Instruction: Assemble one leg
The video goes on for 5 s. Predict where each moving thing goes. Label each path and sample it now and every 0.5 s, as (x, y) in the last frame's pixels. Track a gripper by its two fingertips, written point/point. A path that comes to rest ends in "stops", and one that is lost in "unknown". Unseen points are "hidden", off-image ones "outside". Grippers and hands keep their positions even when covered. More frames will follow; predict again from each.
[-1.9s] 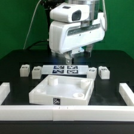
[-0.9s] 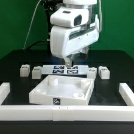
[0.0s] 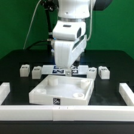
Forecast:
white square tabletop: (64, 90) (64, 90) (63, 91) (62, 91) (64, 92) (67, 93) (72, 94) (90, 95) (96, 95) (97, 95) (97, 96)
gripper: (70, 75)/(75, 67) (70, 85)/(75, 76) (69, 88)/(74, 79) (71, 85)/(73, 82) (71, 84)/(72, 83) (74, 84)/(74, 83) (74, 85)/(75, 84) (90, 87)/(89, 86) (96, 86)/(96, 85) (96, 88)/(95, 84) (97, 91)/(94, 81)

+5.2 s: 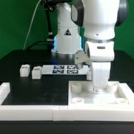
white table leg with tags: (92, 74) (92, 74) (92, 74) (92, 74) (92, 74) (92, 74) (92, 74) (92, 74) (91, 74) (90, 74) (88, 74)
gripper: (96, 91)/(94, 81) (95, 79)/(95, 71) (91, 72)/(96, 65) (90, 71)/(104, 67) (97, 69)/(115, 68) (96, 69)/(113, 67) (97, 65)/(113, 63) (97, 67)/(113, 65) (100, 71)/(115, 69) (97, 74)/(113, 71) (100, 73)/(109, 72)

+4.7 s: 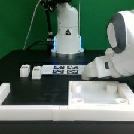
white table leg with tags: (104, 73) (104, 72) (105, 68) (105, 57) (108, 58) (112, 58) (117, 56) (119, 59) (121, 65) (122, 71) (122, 76)
gripper: (97, 74)/(112, 71) (101, 73)/(108, 72) (101, 72)/(108, 71) (103, 56)/(110, 55) (105, 58)/(113, 57) (106, 53)/(114, 52) (112, 52)/(121, 51) (114, 51)/(123, 50) (115, 56)/(125, 55) (115, 65)/(126, 64) (116, 68)/(126, 67)

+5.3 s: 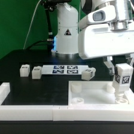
white table leg with tags: (122, 80) (123, 84) (124, 88) (122, 89) stops
gripper: (117, 73)/(127, 71) (118, 78)/(128, 76) (118, 83)/(128, 81) (116, 84)/(129, 82) (112, 85)/(133, 81) (112, 80)/outside (112, 79)/(133, 74) (110, 78)/(132, 73) (111, 81)/(133, 77) (117, 80)/(127, 78) (116, 79)/(128, 79)

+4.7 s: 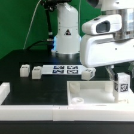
gripper: (117, 80)/(128, 78) (116, 79)/(128, 80) (118, 78)/(127, 81) (113, 78)/outside (112, 80)/outside (115, 82)/outside (119, 81)/(130, 79) (116, 81)/(128, 82) (120, 80)/(128, 83) (116, 77)/outside (111, 81)/outside

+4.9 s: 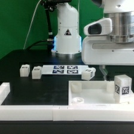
gripper: (111, 80)/outside (109, 84)/outside (115, 84)/(129, 82) (115, 83)/(127, 83) (116, 82)/(126, 85) (117, 82)/(126, 85) (111, 82)/outside (109, 84)/outside (113, 84)/(129, 83) (116, 84)/(128, 84) (117, 82)/(127, 85)

